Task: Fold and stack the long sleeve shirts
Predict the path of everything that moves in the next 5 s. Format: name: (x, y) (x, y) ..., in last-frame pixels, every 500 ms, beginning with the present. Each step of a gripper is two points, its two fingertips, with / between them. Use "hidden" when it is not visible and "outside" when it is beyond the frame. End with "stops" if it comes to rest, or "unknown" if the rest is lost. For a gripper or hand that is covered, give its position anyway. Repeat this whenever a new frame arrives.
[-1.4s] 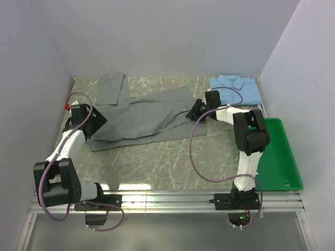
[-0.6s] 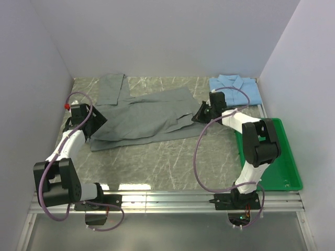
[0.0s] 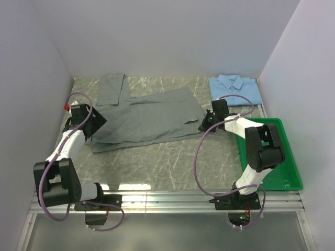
robot's left gripper: (94, 130)/(105, 121) (96, 136)/(105, 126) (96, 138)/(106, 128) (103, 147)/(109, 138) (105, 141)/(107, 135) (103, 143)/(103, 136) (93, 138)/(99, 122) (111, 127)/(119, 116) (115, 140)/(119, 129) (107, 130)/(112, 119) (133, 123)/(136, 117)
robot's right gripper: (200, 129)/(200, 129) (201, 129)/(201, 129) (199, 124)/(204, 127) (195, 117)/(201, 119) (192, 122)/(197, 125) (193, 128)/(198, 132) (185, 117)/(189, 120) (150, 122)/(154, 124) (163, 125)/(167, 129) (185, 115)/(189, 119) (184, 114)/(187, 118)

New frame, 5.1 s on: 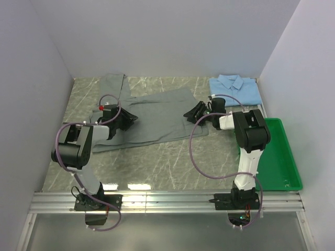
robot's left gripper: (133, 122)/(137, 117) (118, 120)/(122, 112) (110, 141)/(112, 135) (100, 149)/(103, 140) (107, 138)/(115, 128) (107, 144)/(115, 135) (105, 149)/(113, 139) (104, 150)/(111, 141) (103, 150)/(111, 140) (102, 150)/(109, 140) (100, 155)/(106, 145)
robot's right gripper: (185, 115)/(188, 119) (190, 115)/(193, 119) (190, 116)/(194, 120) (193, 119)/(198, 122) (177, 119)/(184, 119) (200, 132)/(207, 133) (209, 132)/(215, 134) (209, 132)/(212, 134) (207, 134)/(210, 135) (210, 135)/(210, 135) (213, 140)/(213, 140)

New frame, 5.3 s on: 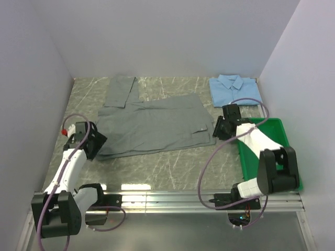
grey long sleeve shirt: (150, 124) (150, 124) (151, 132) (151, 138) stops
robot's left gripper: (95, 154)/(104, 141) (120, 134)/(130, 126) (128, 145)/(139, 138) (123, 162)/(136, 154) (104, 125)/(116, 116) (110, 118)/(119, 109) (112, 118)/(120, 110) (116, 112)/(116, 112) (122, 94)/(122, 94) (154, 81)/(155, 81) (144, 83)/(156, 80)
robot's right gripper: (213, 136)/(219, 138) (184, 129)/(191, 129) (182, 138)/(189, 137) (187, 159)/(194, 157) (195, 121)/(203, 121) (194, 123)/(202, 124) (193, 125)/(200, 126) (192, 124)/(199, 125) (192, 123)/(199, 124) (192, 121)/(199, 122) (193, 110)/(200, 112)

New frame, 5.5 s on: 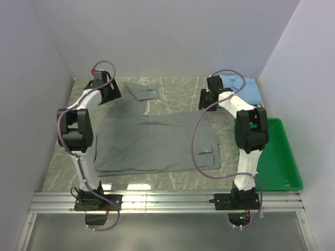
grey long sleeve shirt: (152, 140) (152, 140) (152, 140) (152, 140) (152, 140) (152, 140) (152, 140) (152, 140) (152, 141) (152, 144) (150, 147)
robot's left gripper: (105, 102)/(119, 97) (106, 116)/(119, 112) (106, 120)/(119, 116) (104, 120)/(117, 116) (100, 119)/(111, 115) (102, 118)/(110, 115) (106, 116)/(106, 116) (105, 112)/(105, 112) (100, 117)/(100, 117) (99, 128)/(99, 128) (98, 135)/(98, 135)
robot's right gripper: (200, 109)/(207, 110) (200, 113)/(207, 113) (201, 112)/(206, 113) (203, 113)/(203, 113) (202, 112)/(202, 112) (201, 113)/(201, 113) (202, 113)/(202, 113) (204, 107)/(204, 107) (209, 117)/(209, 117) (211, 121)/(211, 121) (209, 131)/(210, 132)

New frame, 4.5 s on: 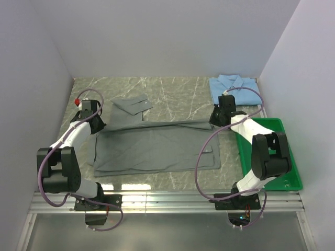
grey long sleeve shirt: (152, 144) (150, 147) (149, 147) (149, 147) (149, 147) (149, 147) (149, 147) (149, 147) (151, 151) stops
robot's left gripper: (99, 128)/(99, 128) (97, 135)/(97, 135) (97, 136)/(97, 136) (88, 140)/(99, 133) (94, 119)/(109, 110) (106, 107)/(117, 100) (119, 105)/(119, 105) (127, 105)/(127, 105) (130, 140)/(130, 140) (131, 160)/(134, 158) (124, 164)/(137, 157)
robot's right gripper: (211, 122)/(211, 122) (208, 132)/(210, 132) (209, 129)/(212, 130) (194, 129)/(198, 130) (194, 134)/(200, 135) (194, 129)/(203, 130) (193, 132)/(201, 133) (192, 130)/(200, 131) (192, 126)/(199, 126) (191, 125)/(198, 125) (190, 129)/(197, 129)

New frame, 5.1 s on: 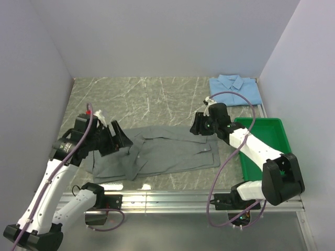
grey long sleeve shirt: (152, 152) (152, 152) (151, 152) (151, 151) (149, 143) stops
robot's left gripper: (119, 149)/(132, 143) (108, 130)/(123, 123) (97, 150)/(107, 140) (97, 145)/(105, 134) (97, 130)/(104, 120) (96, 130)/(104, 120) (96, 131)/(104, 120) (96, 131)/(103, 121) (94, 132)/(102, 121) (94, 132)/(102, 122) (93, 129)/(102, 118)
robot's right gripper: (190, 130)/(198, 130) (190, 131)/(197, 131) (189, 136)/(195, 136) (189, 133)/(195, 134) (199, 121)/(206, 123) (201, 131)/(206, 136) (198, 134)/(202, 139) (201, 138)/(201, 138) (203, 140)/(203, 140) (206, 142)/(206, 142) (206, 130)/(210, 132)

